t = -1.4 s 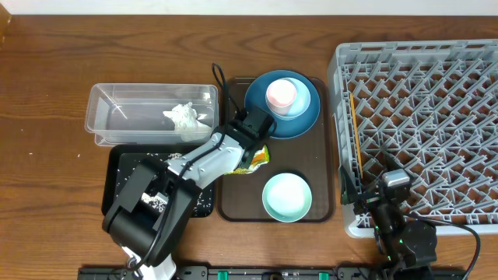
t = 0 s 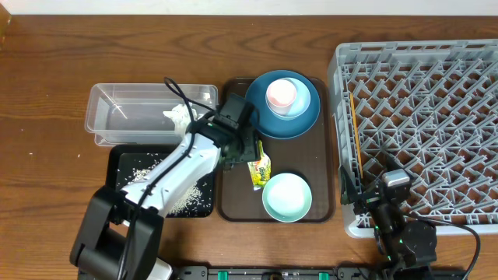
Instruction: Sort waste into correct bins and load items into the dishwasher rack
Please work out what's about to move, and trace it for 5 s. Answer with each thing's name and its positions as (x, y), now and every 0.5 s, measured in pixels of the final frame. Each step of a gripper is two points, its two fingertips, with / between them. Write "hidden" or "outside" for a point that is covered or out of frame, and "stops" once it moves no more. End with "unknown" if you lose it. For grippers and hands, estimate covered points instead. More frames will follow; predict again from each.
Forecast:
yellow snack wrapper: (259, 166) (259, 166) (259, 166) (259, 165) (258, 162) (250, 157) (199, 131) hidden hidden (155, 119) (155, 119)
robot's left gripper: (231, 154)/(256, 151) (239, 155)/(270, 151) (238, 159)/(268, 155) (244, 161)/(258, 159) (250, 160)/(250, 160) (243, 147)/(243, 147) (191, 114)/(192, 114) (150, 111)/(168, 98) (183, 142)/(204, 131) (225, 175)/(245, 172) (254, 189)/(274, 192)
robot's right gripper: (343, 164)/(384, 155) (343, 164)/(384, 155) (343, 164)/(384, 155) (343, 164)/(384, 155) (343, 164)/(384, 155) (343, 164)/(384, 155) (343, 164)/(384, 155) (343, 164)/(384, 155) (343, 164)/(384, 155) (344, 164)/(384, 155) (334, 171)/(370, 159)

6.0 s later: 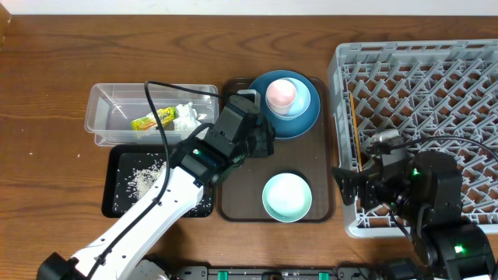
pink cup: (281, 96) (281, 96) (281, 96) (281, 96) (281, 96) (281, 95) (280, 95) (279, 87) (291, 94) (313, 122) (320, 138)
robot's left gripper: (253, 130)/(273, 130) (249, 113)/(267, 109) (264, 90)/(282, 85) (260, 97)/(273, 92) (263, 97)/(271, 95) (264, 99)/(269, 97) (267, 99)/(268, 98) (264, 92)/(265, 92) (271, 95)/(271, 95) (290, 116)/(291, 116) (304, 130)/(304, 129)
robot's right gripper: (332, 161)/(370, 150) (339, 141)/(379, 134) (335, 140)/(373, 135) (334, 141)/(372, 136) (335, 141)/(372, 136) (335, 141)/(373, 136) (335, 141)/(373, 136) (335, 141)/(373, 136) (324, 139)/(360, 129) (320, 165)/(354, 135) (313, 150)/(325, 132)

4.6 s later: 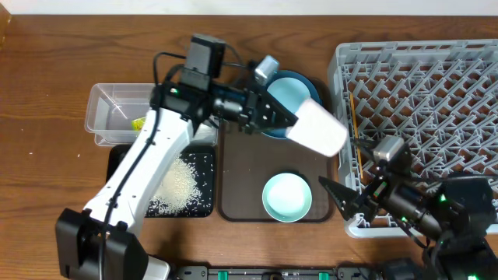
pink cup: (317, 128) (319, 137) (319, 135) (321, 136) (324, 131) (348, 103) (376, 70) (381, 57) (370, 64) (369, 66) (374, 63)
robot's left gripper: (297, 122)/(297, 122) (301, 127)/(302, 126) (306, 132)/(307, 132) (306, 131)/(306, 131) (280, 108)/(291, 105) (229, 107)/(252, 95) stops
robot's right gripper: (317, 166)/(349, 135) (311, 146)/(322, 129) (302, 152)/(320, 119) (305, 144)/(318, 120) (307, 141)/(322, 120) (335, 116)/(358, 110) (362, 80)/(387, 82) (365, 75)/(388, 79) (358, 79)/(379, 82) (356, 84)/(377, 87) (361, 81)/(383, 84)

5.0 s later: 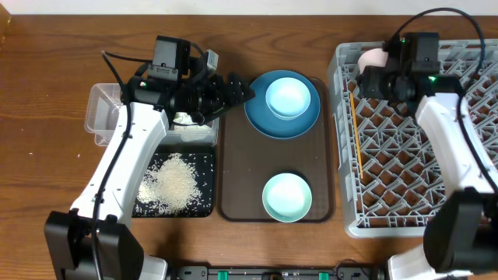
pink cup: (374, 63) (374, 69) (372, 77) (369, 78) (363, 82) (357, 86) stops
robot's left gripper: (226, 107)/(253, 93) (226, 107)/(253, 93) (226, 107)/(253, 93) (226, 107)/(253, 93) (226, 107)/(253, 93) (226, 107)/(253, 93) (226, 107)/(253, 93) (227, 105)/(253, 91) (219, 102)/(245, 87) (215, 101)/(241, 85) (215, 101)/(241, 85)
robot's right gripper: (361, 81)/(383, 84) (361, 88)/(382, 91) (359, 96)/(380, 100) (357, 97)/(378, 100) (355, 91)/(382, 95) (351, 88)/(381, 92) (318, 114)/(346, 121) (272, 159)/(301, 152) (276, 185)/(307, 168) (301, 186)/(301, 186) (299, 184)/(299, 184)

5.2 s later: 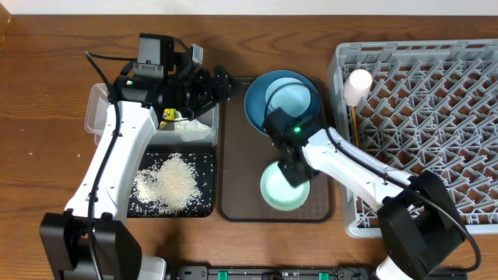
mint green bowl: (285, 186) (319, 75) hidden hidden hidden (478, 69) (467, 81) (460, 87) stops
robot's right gripper: (303, 168)/(303, 168) (337, 68)/(337, 68) (445, 22)/(445, 22) outside outside (483, 55)/(484, 54) (446, 57)/(458, 40) (418, 51)/(433, 35) (315, 61)/(332, 51) (268, 81)/(283, 73) (261, 99)/(275, 92)

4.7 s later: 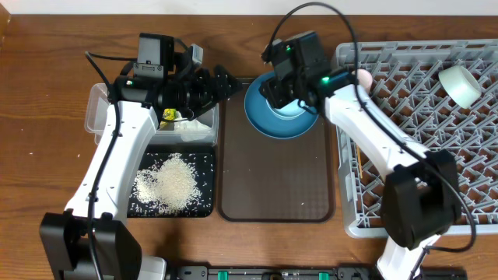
light blue bowl: (288, 98) (288, 98) (288, 98) (289, 98) (288, 100) (286, 104) (284, 107) stops
robot's right gripper: (262, 92)/(276, 85) (262, 99)/(276, 92) (286, 88)/(300, 82) (296, 99)/(306, 94) (298, 98)/(310, 92) (292, 100)/(304, 95) (267, 114)/(279, 109) (277, 104)/(291, 99) (295, 87)/(310, 83) (292, 101)/(304, 98) (294, 105)/(304, 102)

